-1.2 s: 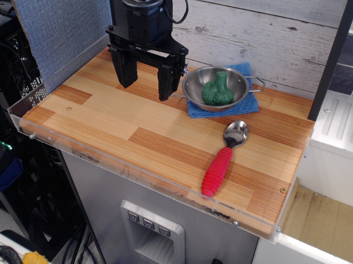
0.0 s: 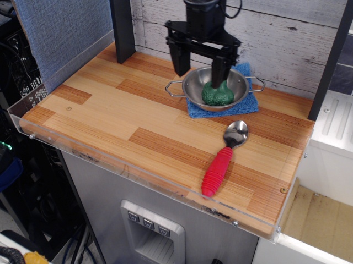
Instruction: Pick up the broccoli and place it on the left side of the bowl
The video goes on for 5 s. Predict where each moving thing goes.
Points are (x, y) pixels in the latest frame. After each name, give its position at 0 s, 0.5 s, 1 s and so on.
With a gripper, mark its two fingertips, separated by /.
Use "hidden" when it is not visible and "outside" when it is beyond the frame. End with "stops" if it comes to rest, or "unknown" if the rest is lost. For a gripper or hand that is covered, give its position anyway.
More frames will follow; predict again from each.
green toy broccoli: (218, 91) (218, 91) (215, 92) (215, 96) (187, 83) (151, 64) (129, 56) (131, 61) (132, 65) (135, 69) (138, 74)
black robot gripper: (182, 74)/(216, 87) (196, 78)/(229, 89) (201, 83)/(230, 94) (207, 88)/(228, 94) (181, 75)/(198, 80) (146, 58)/(162, 63) (124, 51)/(140, 56) (125, 57)/(142, 62) (125, 61)/(144, 67) (111, 44)/(136, 50) (96, 27)/(128, 34)

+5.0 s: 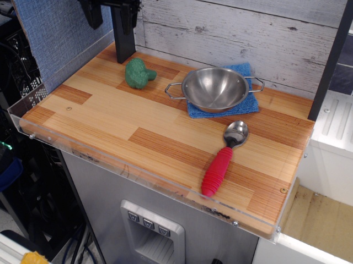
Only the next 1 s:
black robot gripper: (96, 27)/(128, 34) (101, 35)/(134, 41) (103, 41)/(136, 48)

